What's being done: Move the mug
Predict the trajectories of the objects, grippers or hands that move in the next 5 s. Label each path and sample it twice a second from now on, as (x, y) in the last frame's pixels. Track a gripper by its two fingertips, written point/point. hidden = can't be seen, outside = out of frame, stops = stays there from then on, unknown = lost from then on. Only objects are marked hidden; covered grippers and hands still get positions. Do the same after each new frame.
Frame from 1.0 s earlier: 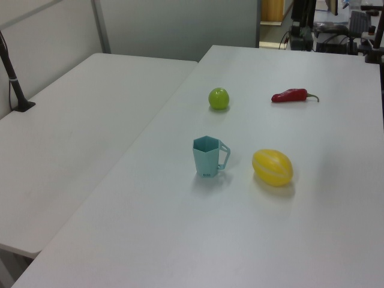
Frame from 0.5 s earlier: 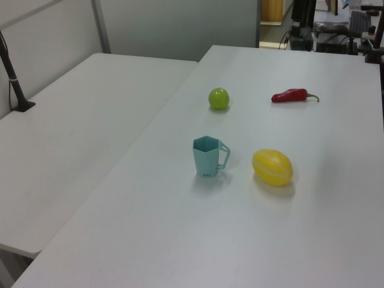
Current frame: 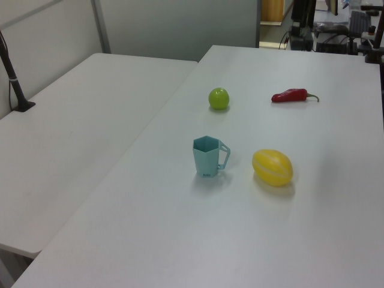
teal hexagonal mug: (208, 156) (208, 156) (208, 156) (208, 156) (208, 156) (208, 156) (208, 156) (208, 156) (205, 155) (204, 152) (204, 129)
gripper: (301, 28)/(295, 36) (295, 36)/(291, 44) (266, 54)/(267, 65) (243, 81)/(241, 93) (233, 106)/(230, 120) (228, 128)/(226, 144) (227, 145)/(225, 161) (227, 154)/(226, 165) (226, 158)/(226, 163) (226, 158)/(225, 163) (223, 135)/(223, 139)

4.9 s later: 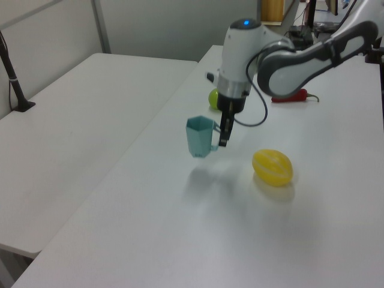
teal hexagonal mug: (202, 136) (215, 96) (242, 72) (268, 70) (288, 87) (299, 105) (298, 117) stops
gripper: (223, 141)/(222, 146) (237, 101)/(236, 105) (266, 74)/(266, 77) (294, 70)/(293, 74) (315, 87)/(316, 90) (321, 104)/(322, 107) (319, 118)/(319, 121) (315, 121)/(315, 124) (316, 114)/(316, 126) (318, 100)/(318, 112) (323, 42)/(319, 50)

